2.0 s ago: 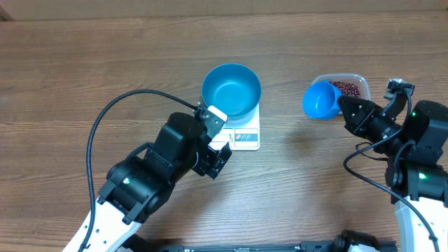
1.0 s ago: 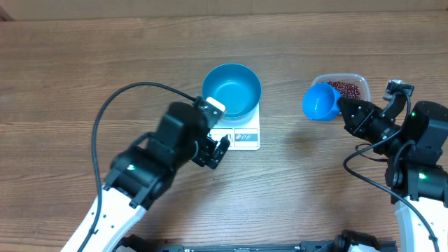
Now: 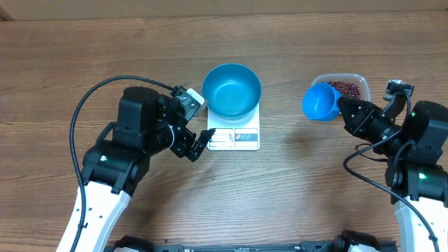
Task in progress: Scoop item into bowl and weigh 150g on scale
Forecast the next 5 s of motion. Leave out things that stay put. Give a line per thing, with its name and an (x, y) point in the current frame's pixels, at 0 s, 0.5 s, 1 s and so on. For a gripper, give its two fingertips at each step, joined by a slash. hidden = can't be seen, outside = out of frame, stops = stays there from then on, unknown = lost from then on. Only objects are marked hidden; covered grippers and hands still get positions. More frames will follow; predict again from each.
blue measuring scoop: (323, 102) (323, 102) (323, 102) (323, 102) (328, 99) (348, 85) (357, 91) (363, 94) hidden (356, 95) (352, 95)
robot's right gripper: (340, 100)/(340, 100) (340, 100)/(340, 100) (340, 100)/(340, 100) (340, 100)/(340, 100) (345, 98)/(345, 98) (365, 77)/(365, 77) (377, 77)/(377, 77) (359, 78)/(359, 78) (357, 81)/(357, 81) (354, 79)/(354, 79) (349, 80)/(349, 80)

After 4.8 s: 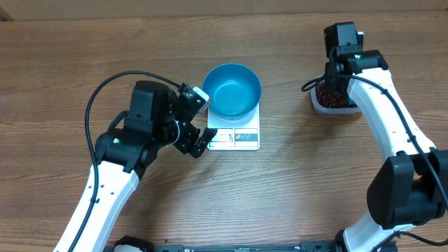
blue measuring scoop: (354, 94) (350, 95) (346, 96) stops
robot's right gripper: (352, 78)/(352, 78) (344, 83)/(345, 83) (331, 86)/(331, 86) (327, 85)/(328, 85) (336, 83)/(336, 83) (339, 86)/(339, 86) (342, 89)/(342, 89) (342, 89)/(342, 89) (348, 91)/(348, 91) stops

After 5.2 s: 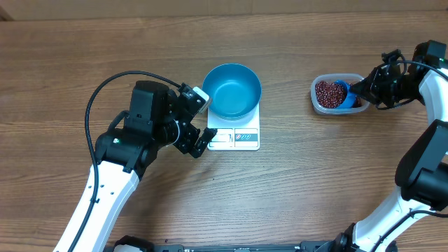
robot's right gripper: (351, 92)/(351, 92) (353, 95)/(353, 95) (356, 97)/(356, 97) (358, 98)/(358, 98) (361, 98)/(361, 98) (362, 97)/(362, 97) (361, 96)/(361, 96) (362, 95)/(362, 95) stops

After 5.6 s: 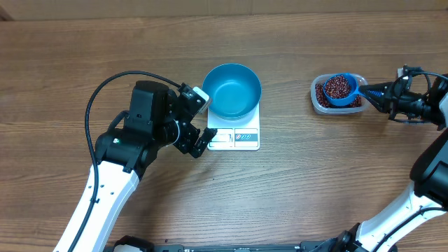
blue measuring scoop: (342, 90) (343, 87) (343, 84) (343, 81) (318, 70) (285, 52) (250, 52) (243, 60) (241, 66) (243, 71) (242, 80)
robot's right gripper: (360, 90)/(360, 90) (359, 90)/(359, 90) (358, 91)/(358, 91) (361, 82)/(361, 82) (337, 71)/(337, 71) (301, 51)/(301, 51) (268, 50)/(268, 50) (253, 58)/(253, 58) (257, 64)/(257, 64) (254, 67)/(254, 67) (252, 68)/(252, 68)

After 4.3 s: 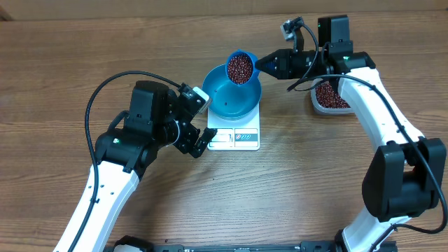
blue measuring scoop: (243, 67) (243, 77) (242, 84) (242, 82) (238, 84) (234, 86) (236, 84) (237, 81) (238, 76) (237, 72) (236, 69)
robot's right gripper: (258, 65)/(258, 65) (251, 68)/(251, 68) (252, 67)/(252, 67) (252, 65)/(252, 65) (243, 68)/(243, 68) (240, 69)/(240, 69) (240, 69)/(240, 69) (240, 68)/(240, 68) (240, 67)/(240, 67) stops

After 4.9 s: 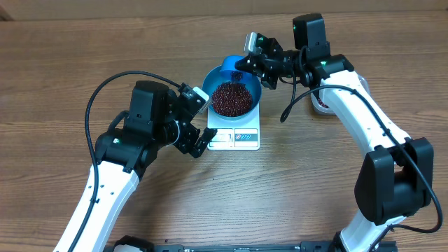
blue measuring scoop: (236, 69) (235, 69) (235, 70) (233, 69) (247, 62) (283, 49) (324, 66) (340, 73) (344, 82) (340, 90) (339, 92)
robot's right gripper: (238, 65)/(238, 65) (237, 65)/(237, 65) (237, 65)/(237, 65) (236, 64)/(236, 64) (250, 43)/(250, 43) (307, 30)/(307, 30) (344, 50)/(344, 50) (358, 54)/(358, 54) (356, 63)/(356, 63) (349, 68)/(349, 68) (347, 73)/(350, 74)

